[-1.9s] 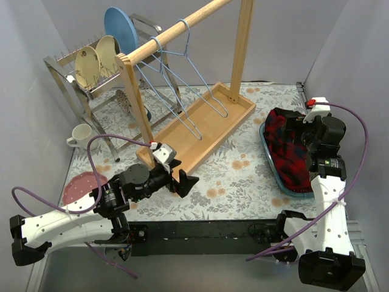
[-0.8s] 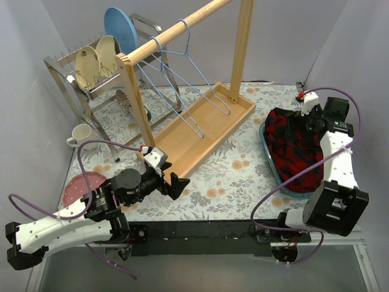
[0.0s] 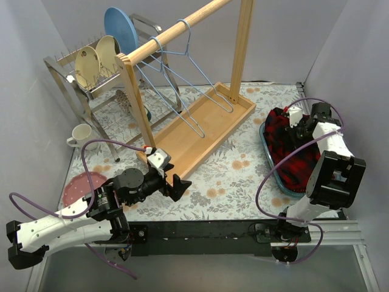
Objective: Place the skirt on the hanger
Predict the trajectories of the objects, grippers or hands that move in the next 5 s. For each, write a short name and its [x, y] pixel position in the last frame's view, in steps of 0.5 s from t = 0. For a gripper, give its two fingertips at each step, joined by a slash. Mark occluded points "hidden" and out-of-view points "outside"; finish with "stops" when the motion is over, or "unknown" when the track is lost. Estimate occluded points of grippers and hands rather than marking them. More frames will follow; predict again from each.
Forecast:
red and black plaid skirt: [291, 148] [296, 134] [293, 123] [279, 110] [264, 122] [250, 158] [241, 175] [238, 176] stops
robot's left gripper: [174, 166]/[192, 182] [179, 169]/[194, 187] [196, 175]/[207, 195] [202, 177]/[210, 199] [201, 174]/[209, 196] [204, 178]/[213, 197] [201, 190]/[212, 203] [225, 201]/[243, 215] [226, 203]/[247, 217] [223, 200]/[241, 210] [214, 190]/[233, 199]
robot's right gripper: [290, 146]/[290, 146] [308, 104]/[308, 104] [315, 76]/[315, 76] [310, 48]/[310, 48] [295, 54]/[295, 54] [242, 127]/[242, 127] [214, 159]/[217, 152] [254, 149]/[262, 134] [267, 174]/[272, 159] [257, 172]/[259, 165] [246, 159]/[246, 159]

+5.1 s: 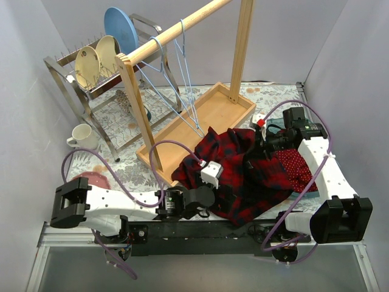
red and black plaid skirt: [235, 174] [229, 171] [228, 170] [226, 168] [221, 170] [221, 171] [221, 171] [221, 171] [220, 168] stops
robot's left gripper: [216, 187]/[235, 196] [230, 191]/[252, 200] [215, 196]/[222, 197] [208, 190]/[210, 190] [200, 177]/[202, 177] [204, 175]/[205, 175] [204, 174]/[206, 174] [205, 173]/[207, 173] [199, 176]/[201, 176] [189, 174]/[190, 174] [185, 181]/[193, 180]
robot's right gripper: [244, 156]/[244, 156] [229, 147]/[229, 147] [228, 142]/[228, 142] [234, 144]/[234, 144] [229, 152]/[234, 141] [245, 181]/[247, 165] [247, 191]/[247, 176] [246, 196]/[246, 181] [252, 167]/[252, 167] [266, 129]/[266, 129] [255, 149]/[255, 149]

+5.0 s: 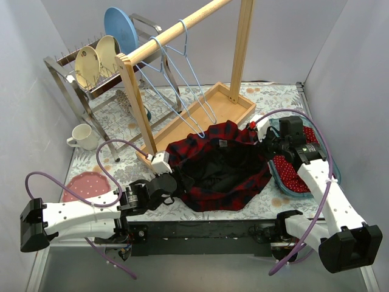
light blue wire hanger: [187, 73] [187, 73] [187, 73] [187, 73] [187, 73] [187, 73] [186, 65] [187, 64] [188, 67] stops
robot's left gripper: [185, 181]/[192, 179] [180, 174]/[190, 172] [184, 172]/[185, 172] [186, 169]/[187, 169] [192, 172]/[193, 171] stops
robot's right gripper: [255, 149]/[255, 149] [254, 152]/[254, 152] [255, 151]/[255, 151] [263, 144]/[266, 142] [254, 115]/[263, 100] [205, 81]/[215, 65] [179, 76]/[192, 62] [183, 71]/[195, 59] [188, 65]/[200, 52] [189, 69]/[201, 57] [187, 68]/[195, 59]

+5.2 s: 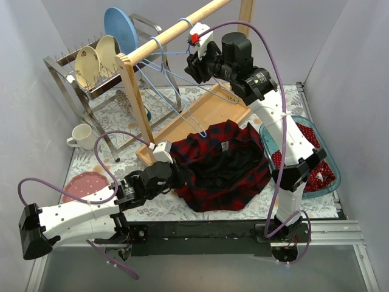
light blue wire hanger: [188, 68] [184, 66] [212, 66] [245, 97] [266, 131] [260, 147] [254, 155] [244, 167] [231, 167] [222, 166] [222, 165]
robot's left gripper: [192, 172]/[193, 172] [191, 173]/[192, 173] [191, 173]/[192, 173] [190, 173]/[191, 173] [189, 174]/[189, 174] [185, 176]/[185, 176] [179, 176]/[180, 176] [179, 171]/[180, 171] [194, 164]/[195, 165] [187, 166]/[202, 169] [168, 167]/[188, 175]
robot's right gripper: [185, 69]/[191, 61] [186, 64]/[186, 64] [213, 66]/[213, 66] [246, 95]/[246, 95] [267, 131]/[267, 131] [260, 150]/[260, 150] [252, 155]/[252, 155] [253, 161]/[253, 161] [232, 172]/[232, 172] [221, 164]/[221, 164] [220, 164]/[220, 164]

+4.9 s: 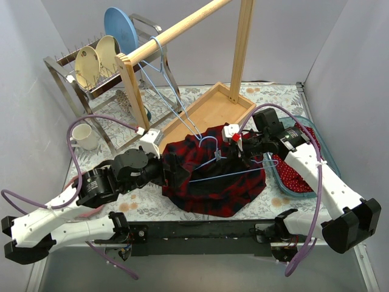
red and black plaid skirt: [216, 171] [216, 171] [216, 171] [215, 171] [214, 171] [213, 172] [211, 174] [210, 176] [210, 176] [210, 177] [208, 179]
light blue wire hanger: [222, 165] [222, 164] [222, 167] [222, 169] [222, 172] [222, 174] [223, 172] [226, 170] [222, 171] [216, 169] [212, 172]
robot's left gripper: [169, 167]/[190, 173] [169, 168]/[181, 191] [181, 172]/[188, 195] [188, 177]/[190, 184] [190, 181]/[192, 186] [195, 185]/[195, 187] [191, 184]/[192, 185] [188, 180]/[190, 185] [193, 184]/[194, 185] [187, 182]/[187, 183] [181, 183]/[182, 185]
robot's right gripper: [220, 164]/[220, 164] [221, 164]/[221, 164] [220, 168]/[220, 168] [220, 172]/[220, 172] [221, 175]/[221, 175] [221, 176]/[221, 176] [220, 173]/[220, 173] [225, 171]/[225, 171] [221, 173]/[221, 173] [222, 172]/[220, 161] [238, 144]/[245, 131]

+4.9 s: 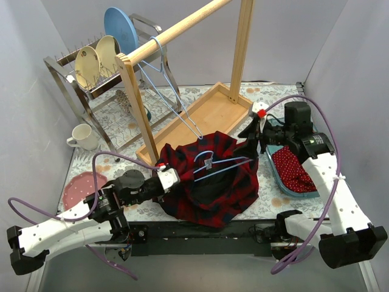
red and black plaid skirt: [208, 179] [207, 181] [206, 182] [206, 182] [205, 182] [207, 179] [207, 175] [209, 164] [204, 174] [208, 177] [210, 176]
light blue wire hanger: [210, 169] [216, 180] [215, 181] [210, 174] [204, 166] [205, 164] [206, 161] [211, 149] [206, 148] [215, 153] [215, 158]
robot's left gripper: [182, 181]/[183, 183] [181, 188]/[181, 190] [180, 188]/[180, 190] [172, 182]/[172, 184] [167, 178]/[168, 180] [169, 179]/[170, 181] [172, 176]/[173, 178] [179, 167]/[180, 168] [176, 165]/[178, 166] [186, 169]/[187, 171] [186, 174]/[187, 175]
robot's right gripper: [233, 150]/[237, 136] [228, 154]/[234, 144] [229, 168]/[234, 159] [239, 166]/[239, 166] [248, 155]/[248, 155] [252, 146]/[252, 146] [256, 131]/[256, 131] [260, 102]/[260, 102] [257, 127]/[257, 127] [265, 152]/[265, 152] [253, 183]/[253, 183]

